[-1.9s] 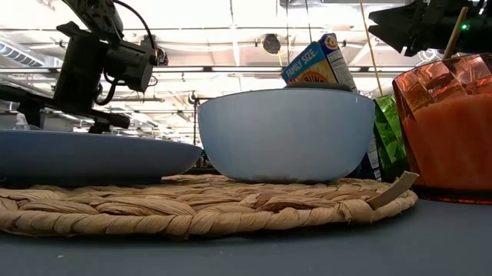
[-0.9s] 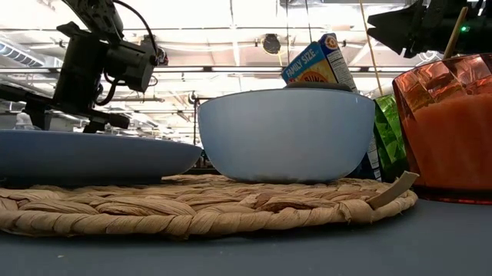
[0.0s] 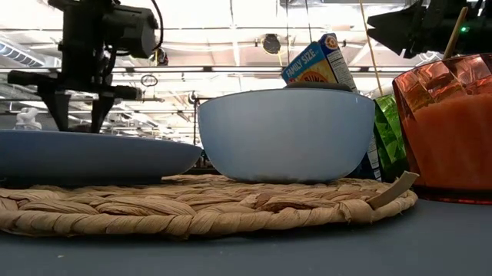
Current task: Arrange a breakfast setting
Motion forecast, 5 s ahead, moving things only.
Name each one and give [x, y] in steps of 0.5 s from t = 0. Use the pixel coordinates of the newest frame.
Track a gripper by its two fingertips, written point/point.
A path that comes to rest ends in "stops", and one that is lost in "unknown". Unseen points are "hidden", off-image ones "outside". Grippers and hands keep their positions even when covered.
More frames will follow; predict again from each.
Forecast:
dark red round fruit: [81, 141] [124, 115] [166, 73] [208, 27] stops
robot's left gripper: [65, 138]/[92, 140] [104, 114]/[127, 112] [184, 68]/[197, 56] [202, 35]/[208, 19] [201, 30]/[204, 15] [201, 29]/[204, 15] [202, 28]/[204, 14] [202, 28]/[204, 15] [201, 29]/[204, 15] [201, 29]/[204, 15] [203, 32]/[205, 19]
robot's right gripper: [369, 23]/[370, 34] outside/[369, 18] outside outside outside outside/[227, 13] outside/[223, 6] outside/[215, 26] [213, 1]/[213, 24] stops

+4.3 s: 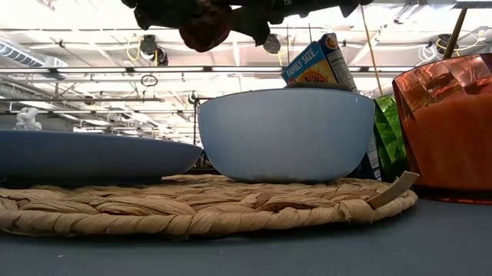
dark red round fruit: [205, 25] [206, 27] [206, 28] [201, 52] [195, 77] [195, 99] [208, 127] [214, 139] [222, 153] stops
robot's left gripper: [201, 29]/[204, 15] [202, 31]/[205, 17] [201, 39]/[207, 19] [155, 81]/[156, 76] [142, 89]/[142, 87] [124, 97]/[124, 96] [124, 97]/[125, 96] [128, 96]/[130, 93] stops
robot's right gripper: [213, 3]/[213, 23] [213, 3]/[213, 23] [213, 4]/[213, 23] outside/[211, 14] [177, 30]/[182, 45] [193, 84]/[199, 92] [206, 114]/[210, 119] [210, 121]/[214, 125] [220, 136]/[223, 139] stops

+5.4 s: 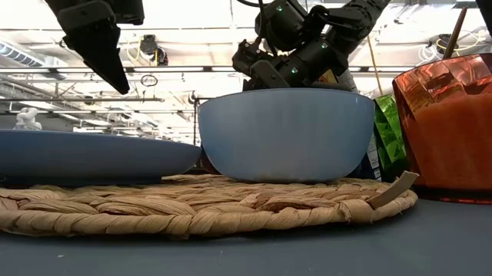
robot's left gripper: [128, 96]/[130, 93] [128, 96]/[130, 93] [128, 96]/[130, 93] [128, 96]/[130, 93] [128, 96]/[131, 92] [131, 95]/[131, 92] [131, 95]/[132, 92] [147, 87]/[151, 77] [162, 76]/[171, 58] [166, 73]/[176, 53] [167, 73]/[176, 52]
robot's right gripper: [219, 135]/[222, 138] [218, 134]/[223, 138] [218, 134]/[223, 138] [213, 124]/[218, 130] [223, 51]/[226, 69] [238, 19]/[239, 41] [279, 19]/[273, 44] outside/[336, 17] outside/[426, 23] outside/[462, 69] [478, 44]/[415, 76]

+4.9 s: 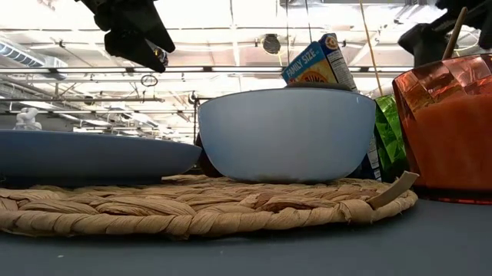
wooden spoon: [434, 92] [434, 92] [432, 92] [428, 91] [428, 89] [430, 82] [429, 77] [428, 76] [427, 75] stops
robot's left gripper: [167, 73]/[176, 52] [167, 73]/[176, 52] [167, 73]/[176, 52] [168, 72]/[177, 50] [171, 69]/[181, 46] [171, 69]/[181, 46] [176, 64]/[187, 38] [176, 64]/[187, 38] [201, 34]/outside [237, 30]/outside [303, 36]/[330, 0]
robot's right gripper: [481, 51]/[420, 81] [464, 43]/[410, 69] [448, 50]/[421, 64] [438, 54]/[427, 60] [434, 52]/[426, 56] [436, 32]/[428, 37] [425, 12]/[421, 15] [424, 14]/[423, 15] [421, 10]/[421, 10] [417, 8]/[417, 8] [417, 5]/[417, 5]

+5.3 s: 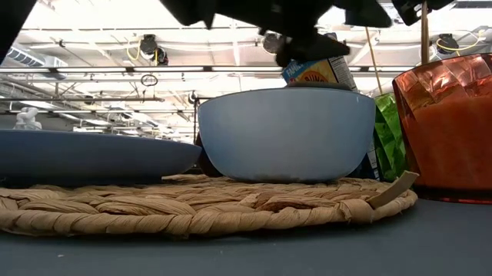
wooden spoon: [424, 71] [421, 71] [414, 71] [411, 71] [407, 71] [413, 69] [414, 64] [411, 56] [407, 47] [402, 44] [397, 45]
green faceted cup: [404, 136] [403, 136] [402, 136] [401, 136] [401, 136] [400, 134] [396, 133] stops
robot's left gripper: [349, 48]/[388, 19] [379, 38]/outside [391, 60]/[435, 25] [400, 60]/[424, 41] [408, 52]/[417, 45] [414, 41]/[417, 38] [413, 35]/[416, 32] [412, 20]/[415, 18] [411, 9]/[414, 6] [405, 5]/[408, 2] [400, 20]/[403, 17]

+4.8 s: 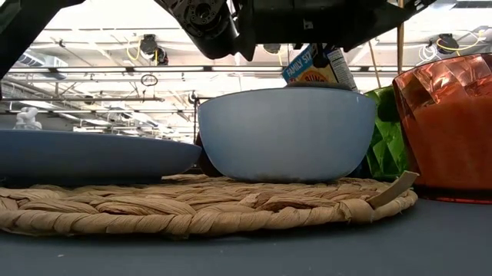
wooden spoon: [398, 47] [394, 43] [388, 17] [363, 20] [338, 23] [345, 48] [353, 68] [357, 84] [358, 89] [369, 86] [375, 84]
green faceted cup: [392, 133] [392, 133] [392, 133] [392, 133] [392, 133] [392, 133] [392, 133] [392, 133] [393, 133] [395, 133] [407, 136]
robot's left gripper: [401, 19]/[404, 16] [398, 12]/[401, 10] outside outside outside outside [388, 12]/[389, 12] [389, 43]/[389, 43] [386, 53]/[386, 53] [384, 57]/[382, 59] [381, 62]/[378, 65]

